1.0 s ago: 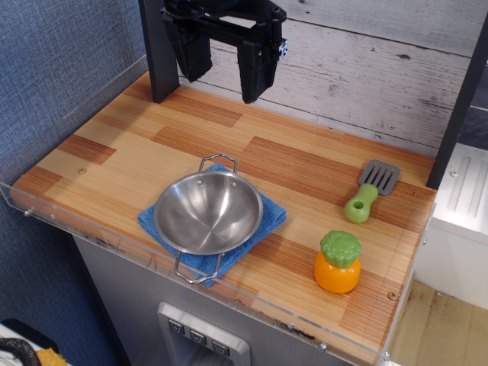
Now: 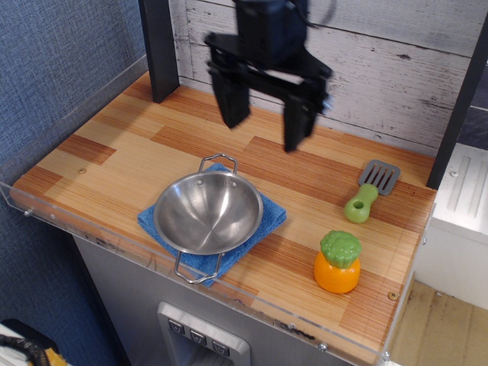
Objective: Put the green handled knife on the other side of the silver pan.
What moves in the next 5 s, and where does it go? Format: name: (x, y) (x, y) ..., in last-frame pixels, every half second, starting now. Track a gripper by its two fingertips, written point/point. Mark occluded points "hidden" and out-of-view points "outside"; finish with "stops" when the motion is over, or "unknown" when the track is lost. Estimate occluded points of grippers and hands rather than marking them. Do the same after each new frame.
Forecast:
green-handled gray spatula: (371, 190) (371, 190) (371, 190) (371, 190) (371, 190) (370, 189) (369, 188) (363, 176) (332, 81) hidden (65, 43)
black robot gripper: (234, 125)/(291, 149) (262, 166)/(322, 188) (297, 162)/(352, 184) (324, 172)/(375, 197) (326, 185)/(374, 207) (320, 194)/(363, 219) (321, 204)/(351, 223) (322, 194)/(346, 209) (289, 104)/(319, 115) (144, 14)/(168, 22) (13, 74)/(35, 81)

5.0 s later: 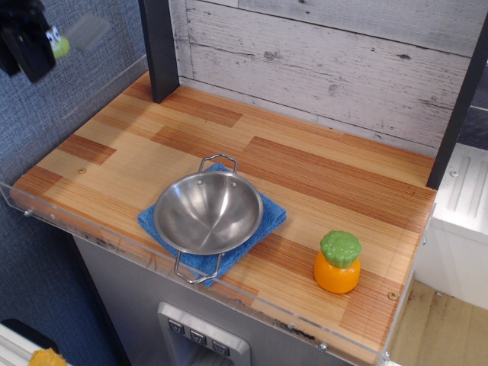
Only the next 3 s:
green-handled gray spatula: (65, 43) (91, 108) (117, 159) (117, 166) (111, 165) stops
black robot gripper: (13, 74)/(35, 81) (48, 134)/(68, 139) (75, 181)/(94, 186) (70, 175)/(98, 182) (59, 154)/(101, 165) (102, 94)/(148, 110) (161, 84)/(213, 101)

